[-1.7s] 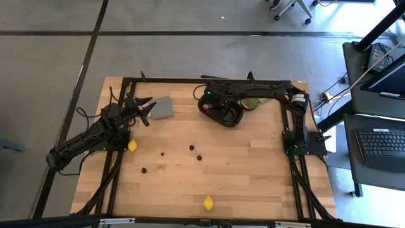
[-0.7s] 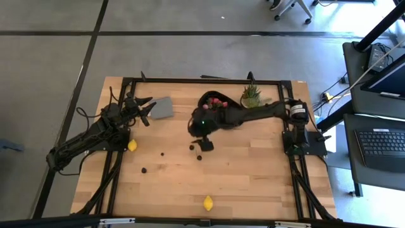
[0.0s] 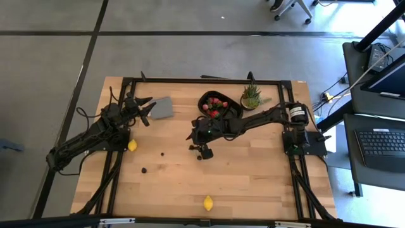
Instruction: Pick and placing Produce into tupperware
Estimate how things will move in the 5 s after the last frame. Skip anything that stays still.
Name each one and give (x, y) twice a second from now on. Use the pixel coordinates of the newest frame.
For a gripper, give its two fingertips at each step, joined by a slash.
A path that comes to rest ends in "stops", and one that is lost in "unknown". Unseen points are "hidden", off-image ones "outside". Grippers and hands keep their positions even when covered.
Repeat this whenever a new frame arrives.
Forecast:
robot's left gripper: (153, 98)/(155, 102) (153, 98)/(155, 102) (153, 98)/(155, 102) (153, 98)/(155, 102) (156, 102)/(158, 106) (162, 117)/(162, 121) (162, 131)/(161, 136) stops
robot's right gripper: (189, 149)/(186, 141) (190, 152)/(187, 143) (190, 150)/(189, 143) (190, 144)/(189, 139) (202, 108)/(204, 104) (208, 104)/(211, 100) (208, 106)/(210, 100) (203, 118)/(204, 109) (198, 151)/(195, 140) (195, 165)/(193, 154) (198, 164)/(197, 153)

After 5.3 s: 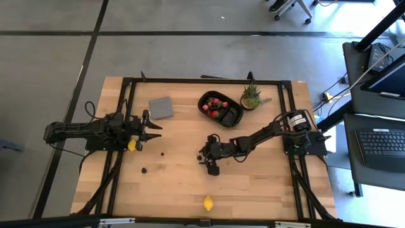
dark cherry with stem: (199, 158) (199, 158) (201, 151) (205, 133) hidden hidden hidden hidden hidden hidden hidden
robot's left gripper: (163, 129)/(162, 134) (163, 129)/(162, 134) (163, 128)/(162, 134) (163, 128)/(162, 134) (163, 128)/(162, 134) (162, 118)/(162, 123) (152, 99)/(155, 103) (147, 94)/(151, 97) stops
robot's right gripper: (199, 164)/(199, 153) (198, 164)/(198, 153) (198, 159)/(198, 154) (201, 142)/(201, 138) (217, 106)/(219, 103) (215, 108)/(218, 105) (211, 104)/(215, 98) (202, 131)/(202, 122) (207, 172)/(203, 161) (213, 190)/(207, 176) (210, 204)/(203, 189)

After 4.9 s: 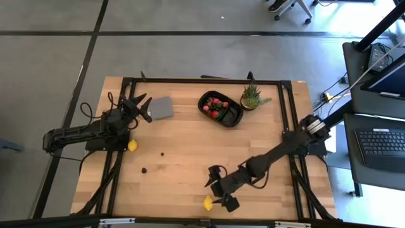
yellow lemon: (208, 203) hidden (203, 206) (203, 207) (202, 208) (202, 208) (202, 208) (201, 202) (202, 168) (214, 117) (228, 105)
robot's right gripper: (212, 202)/(205, 187) (210, 212)/(203, 198) (210, 209)/(204, 199) (207, 211)/(202, 201) (207, 214)/(201, 204) (206, 214)/(200, 205) (205, 215)/(199, 206) (204, 213)/(199, 205) (201, 175)/(198, 166) (211, 118)/(214, 110) (228, 114)/(232, 108)

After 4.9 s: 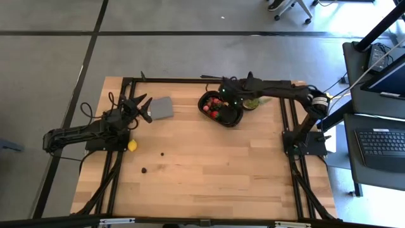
yellow lemon: (228, 104) (230, 111) (230, 114) (231, 116) (231, 118) hidden hidden hidden hidden hidden hidden
robot's left gripper: (147, 94)/(151, 98) (147, 94)/(151, 97) (147, 94)/(151, 97) (150, 96)/(156, 103) (153, 98)/(159, 107) (163, 111)/(164, 122) (166, 134)/(165, 144) (163, 149)/(164, 157) stops
robot's right gripper: (226, 111)/(230, 105) (227, 117)/(231, 111) (227, 118)/(232, 110) (220, 111)/(226, 101) (197, 121)/(198, 108) (206, 126)/(206, 112) (208, 128)/(208, 114) stops

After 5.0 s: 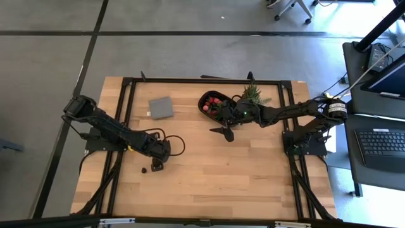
robot's left gripper: (164, 150)/(164, 157) (163, 151)/(163, 155) (162, 153)/(162, 154) (185, 130)/(185, 130) (205, 104)/(205, 104) (208, 103)/(209, 105) (208, 102)/(209, 105) (209, 101)/(210, 106) (202, 117)/(202, 122) (172, 127)/(173, 131) (155, 132)/(157, 136)
robot's right gripper: (210, 130)/(209, 117) (210, 130)/(209, 117) (210, 130)/(209, 117) (209, 127)/(210, 113) (211, 123)/(215, 110) (212, 123)/(215, 111) (212, 123)/(215, 110) (212, 123)/(215, 111) (211, 130)/(213, 117) (211, 129)/(212, 121) (209, 128)/(209, 124)

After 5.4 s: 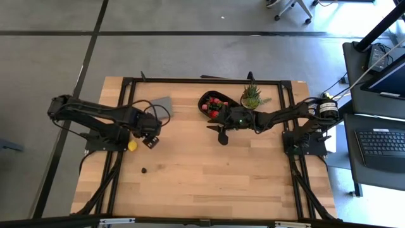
robot's left gripper: (142, 132)/(149, 139) (138, 136)/(147, 143) (138, 137)/(148, 143) (134, 138)/(144, 144) (134, 136)/(139, 147) (130, 139)/(136, 150) (131, 141)/(135, 151) stops

